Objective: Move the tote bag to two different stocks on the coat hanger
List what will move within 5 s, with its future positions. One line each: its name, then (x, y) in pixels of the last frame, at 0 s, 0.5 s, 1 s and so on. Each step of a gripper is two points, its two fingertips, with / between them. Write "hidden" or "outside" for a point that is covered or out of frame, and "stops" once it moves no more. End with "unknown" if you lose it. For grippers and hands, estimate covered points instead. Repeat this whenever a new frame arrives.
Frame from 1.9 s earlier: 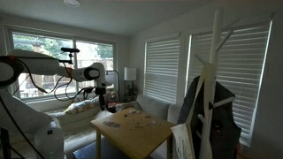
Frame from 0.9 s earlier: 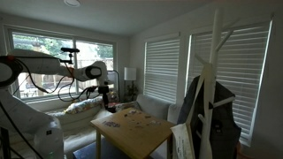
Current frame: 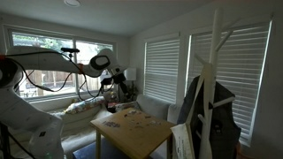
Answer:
gripper: (130, 98)/(130, 97) (133, 97)/(134, 95) (160, 89)/(158, 89) (172, 85)/(169, 84) (173, 86)/(170, 86) (181, 90)/(177, 89) (194, 89)/(189, 88) (199, 90)/(195, 90) (200, 89)/(196, 89) (199, 88)/(199, 88) (199, 85)/(199, 85)

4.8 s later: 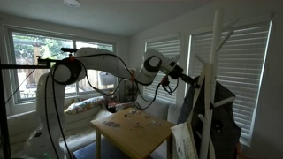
cream canvas tote bag: (187, 129) (187, 127) (188, 126) (188, 125) (190, 127) (192, 132) (193, 135) (191, 138) (189, 141) (189, 145) (199, 148)
gripper: (199, 87)/(199, 87) (198, 80)/(198, 80) (194, 68)/(194, 68) (190, 57)/(190, 57) (194, 61)/(194, 61) (200, 69)/(199, 69) (202, 76)/(202, 76) (201, 82)/(201, 82) (201, 91)/(201, 91) (198, 98)/(197, 98) (197, 100)/(193, 99)

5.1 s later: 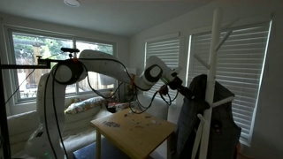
gripper: (197, 101)/(192, 99) (194, 102)/(188, 100) (192, 106)/(183, 103) (194, 115)/(183, 110) (195, 117)/(184, 112) (209, 134)/(195, 125) (212, 142)/(199, 131) (204, 146)/(194, 135) (202, 143)/(193, 132) (201, 141)/(196, 134) (202, 142)/(195, 134)

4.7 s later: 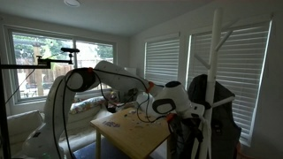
cream canvas tote bag: (201, 149) (202, 149) (203, 149) (204, 147) (203, 145) (201, 143) (201, 141) (198, 141) (195, 140) (199, 140) (203, 139)
gripper: (201, 142)/(196, 135) (202, 141)/(196, 135) (202, 137)/(201, 136) (202, 129)/(201, 129) (201, 124)/(200, 124) (199, 119)/(199, 119) (200, 113)/(200, 113) (195, 113)/(194, 112) (194, 113)/(193, 112) (199, 111)/(199, 111) (199, 112)/(199, 111)

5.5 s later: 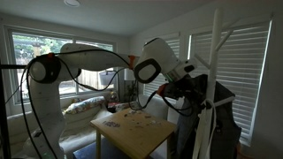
cream canvas tote bag: (205, 139) (213, 138) (221, 137) (224, 136) (230, 136) (230, 137) (226, 138) (219, 139) (216, 140) stops
gripper: (204, 108)/(204, 108) (213, 101)/(213, 101) (223, 97)/(222, 97) (226, 96)/(225, 96) (230, 98)/(230, 98) (230, 99)/(229, 99) (225, 100)/(225, 101) (223, 98)/(216, 99) (228, 88)/(210, 90) (223, 90)/(204, 89) (211, 97)/(197, 92)

